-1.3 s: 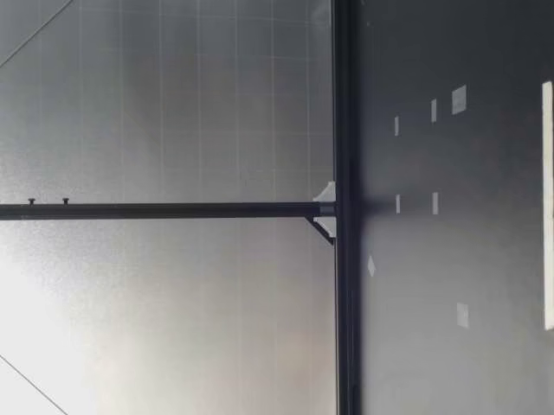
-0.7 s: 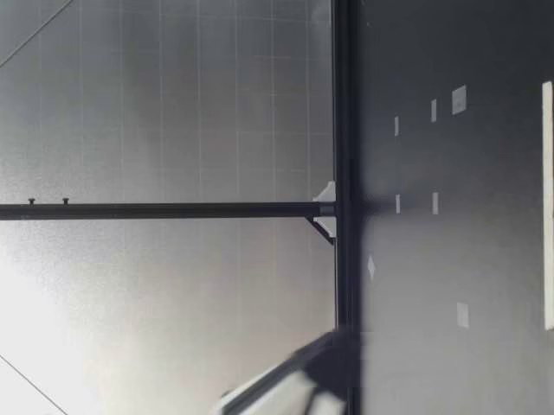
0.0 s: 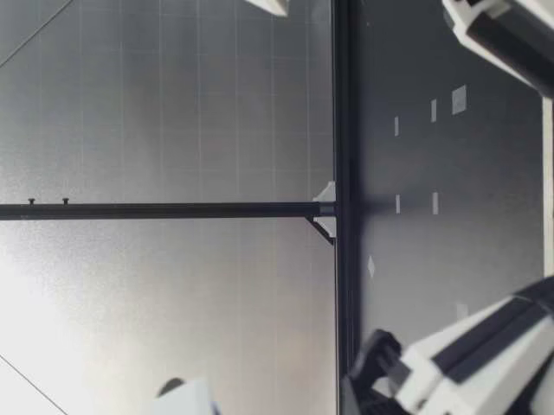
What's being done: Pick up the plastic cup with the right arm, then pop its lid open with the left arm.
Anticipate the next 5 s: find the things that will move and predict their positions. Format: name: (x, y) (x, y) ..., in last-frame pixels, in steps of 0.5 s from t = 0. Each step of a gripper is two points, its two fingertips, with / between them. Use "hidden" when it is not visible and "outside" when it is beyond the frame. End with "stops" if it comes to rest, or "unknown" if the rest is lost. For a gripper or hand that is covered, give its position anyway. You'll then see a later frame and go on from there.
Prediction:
translucent plastic cup: hidden hidden hidden hidden hidden hidden (455, 138) (286, 96) (326, 125) (388, 147) (361, 143)
clear plastic lid: hidden hidden hidden hidden hidden hidden (431, 151) (248, 104) (291, 130) (398, 122) (540, 48)
left gripper: outside outside outside outside outside outside (476, 242)/(485, 246) (209, 225)/(342, 216) (192, 221)/(342, 203) (166, 225)/(322, 199) (180, 271)/(251, 239)
right gripper: outside outside outside outside outside outside (493, 105)/(472, 119) (319, 84)/(315, 111) (365, 127)/(354, 140) (436, 155)/(417, 159) (408, 144)/(397, 154)

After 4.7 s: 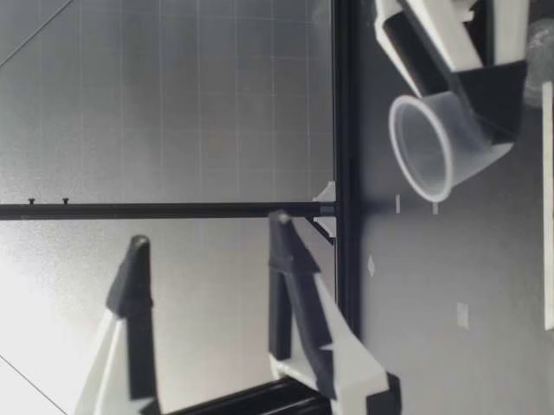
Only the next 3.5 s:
translucent plastic cup: (448, 144) (302, 141) (243, 140) (242, 140) (242, 140) (244, 140) (247, 141) (254, 142)
clear plastic lid: (542, 63) (538, 38) (537, 28) stops
left gripper: (140, 238)/(280, 214) (206, 294)/(233, 256) (245, 318)/(223, 273) (266, 320)/(238, 274) (279, 322)/(248, 274) (279, 322)/(248, 274) (303, 324)/(266, 276) (311, 325)/(272, 277)
right gripper: (504, 142)/(481, 147) (344, 146)/(340, 159) (279, 148)/(283, 165) (277, 148)/(283, 166) (277, 149)/(283, 166) (279, 149)/(285, 166) (282, 149)/(288, 166) (290, 150)/(294, 167)

